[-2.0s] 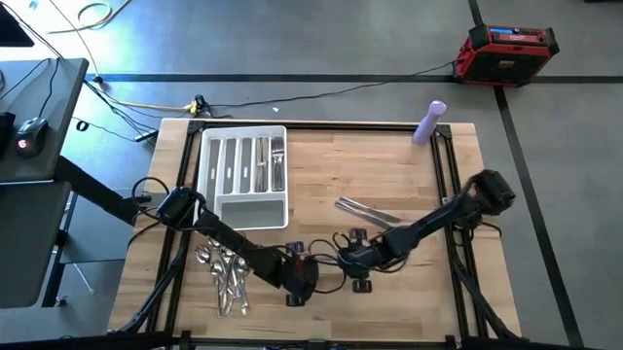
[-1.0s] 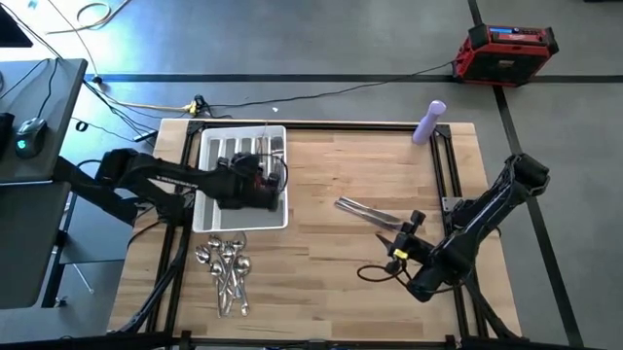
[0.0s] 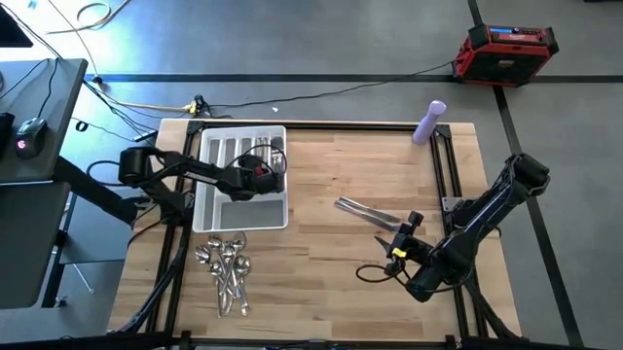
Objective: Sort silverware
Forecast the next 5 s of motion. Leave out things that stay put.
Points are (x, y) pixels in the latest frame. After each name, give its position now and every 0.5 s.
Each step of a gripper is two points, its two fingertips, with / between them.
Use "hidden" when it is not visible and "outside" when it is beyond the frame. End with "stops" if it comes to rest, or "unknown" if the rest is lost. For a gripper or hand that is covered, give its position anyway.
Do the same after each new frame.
silver table knife: (367, 217) (367, 217) (364, 218) (358, 222) (354, 249) (353, 256) (354, 248) stops
robot's left gripper: (261, 169)/(264, 169) (273, 163)/(279, 167) (289, 192)/(292, 196) (302, 207)/(303, 211) (330, 245)/(330, 249) (330, 233)/(331, 236) (323, 256)/(323, 259) (323, 238)/(323, 242) (318, 240)/(319, 247) (319, 252)/(319, 252) (316, 248)/(316, 249)
robot's right gripper: (375, 235)/(379, 225) (373, 238)/(377, 229) (370, 218)/(371, 217) (365, 230)/(365, 230) (346, 261)/(346, 261) (352, 274)/(352, 274) (363, 261)/(363, 261) (369, 250)/(369, 250) (370, 259)/(372, 254) (369, 258)/(373, 249) (370, 251)/(375, 243)

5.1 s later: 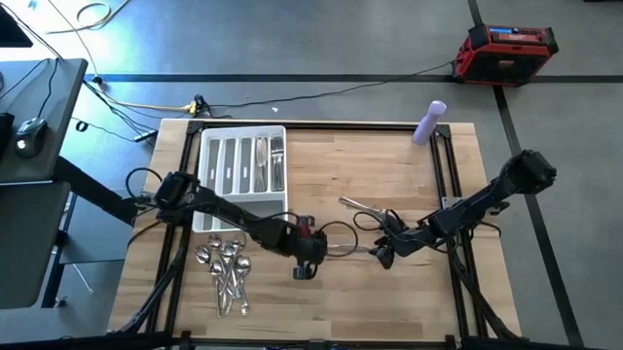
silver table knife: (350, 248) (352, 248) (350, 245) (349, 241) (348, 240) (346, 237) (349, 236) (351, 234) (353, 234) (352, 235) (349, 245)
robot's left gripper: (318, 248)/(318, 249) (338, 258)/(338, 258) (342, 249)/(342, 249) (346, 249)/(346, 249) (345, 259)/(345, 259) (342, 262)/(342, 262) (332, 245)/(332, 245) (337, 253)/(337, 253) (343, 255)/(343, 255) (346, 252)/(346, 252) (343, 249)/(343, 249)
robot's right gripper: (369, 251)/(374, 243) (362, 250)/(366, 242) (349, 263)/(352, 254) (345, 264)/(349, 254) (346, 265)/(351, 255) (346, 264)/(351, 255) (345, 262)/(351, 253) (344, 257)/(350, 248) (340, 257)/(346, 248) (346, 258)/(349, 250) (349, 254)/(349, 254)

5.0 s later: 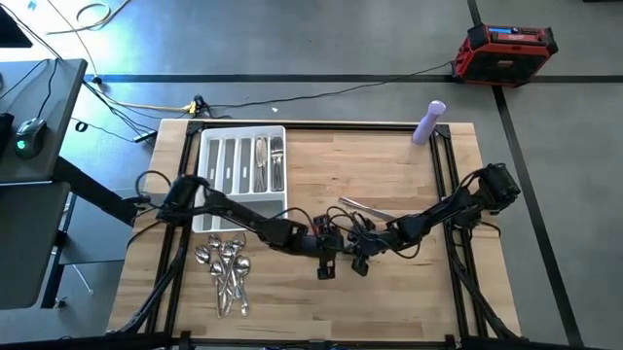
silver table knife: (349, 245) (344, 251) (344, 253) (316, 231) (284, 181) (264, 153) (261, 163) stops
robot's left gripper: (343, 249)/(343, 249) (331, 243)/(332, 251) (329, 252)/(329, 252) (321, 232)/(321, 232) (264, 155)/(264, 155) (263, 161)/(263, 161) (264, 169)/(269, 170) (279, 181)/(282, 184) (291, 197)/(291, 197) (315, 223)/(315, 223) (329, 225)/(329, 225)
robot's right gripper: (349, 254)/(349, 254) (350, 256)/(350, 256) (350, 259)/(350, 257) (367, 238)/(371, 225) (378, 236)/(383, 225) (372, 236)/(376, 225) (372, 238)/(376, 227) (380, 213)/(383, 210) (378, 215)/(378, 215) (368, 227)/(368, 227) (372, 215)/(372, 215)

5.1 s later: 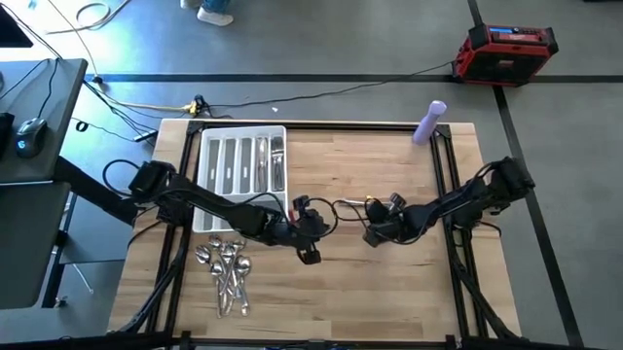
silver table knife: (369, 205) (365, 204) (352, 223) (350, 243) (352, 247) (353, 248) (353, 247) (352, 247) (351, 247) stops
robot's left gripper: (330, 226)/(330, 226) (329, 226)/(329, 226) (328, 227)/(328, 227) (331, 245)/(331, 247) (329, 243)/(329, 251) (329, 250)/(329, 251) (329, 250)/(329, 250) (330, 249)/(330, 249) (343, 256)/(343, 256) (353, 254)/(353, 254) (356, 249)/(356, 249)
robot's right gripper: (371, 218)/(371, 217) (369, 202)/(369, 202) (354, 223)/(354, 223) (349, 249)/(349, 249) (378, 254)/(378, 254) (375, 257)/(379, 249) (376, 248)/(382, 238) (374, 245)/(379, 237) (364, 252)/(368, 245) (356, 263)/(359, 255) (355, 263)/(358, 254)

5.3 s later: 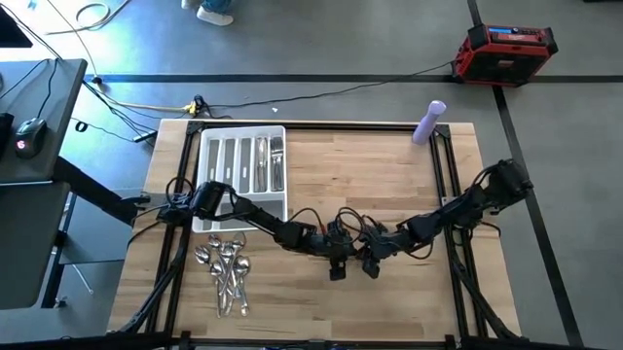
silver table knife: (350, 241) (347, 245) (346, 247) (334, 230) (302, 186) (269, 143) (263, 158) (262, 164) stops
robot's left gripper: (357, 249)/(357, 249) (346, 249)/(346, 252) (336, 249)/(336, 253) (329, 241)/(329, 242) (277, 169)/(277, 169) (263, 162)/(263, 162) (260, 175)/(264, 175) (256, 203)/(260, 205) (250, 277)/(250, 277) (238, 278)/(242, 282) (237, 272)/(241, 276)
robot's right gripper: (358, 255)/(359, 253) (359, 252)/(359, 252) (359, 252)/(359, 252) (363, 236)/(366, 226) (379, 232)/(385, 223) (379, 226)/(384, 219) (379, 229)/(384, 221) stops

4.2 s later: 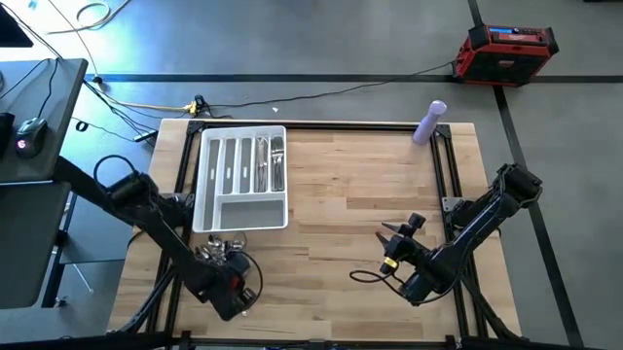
silver spoon: hidden hidden hidden hidden hidden (245, 156) (245, 163) (244, 168) stops
robot's left gripper: (240, 281)/(241, 283) (236, 274)/(242, 279) (237, 274)/(238, 275) (232, 263)/(232, 263) (255, 204)/(255, 204) (246, 147)/(246, 147) (236, 164)/(236, 164) (237, 168)/(240, 168) (226, 207)/(234, 211) (207, 273)/(215, 277) (197, 263)/(205, 266)

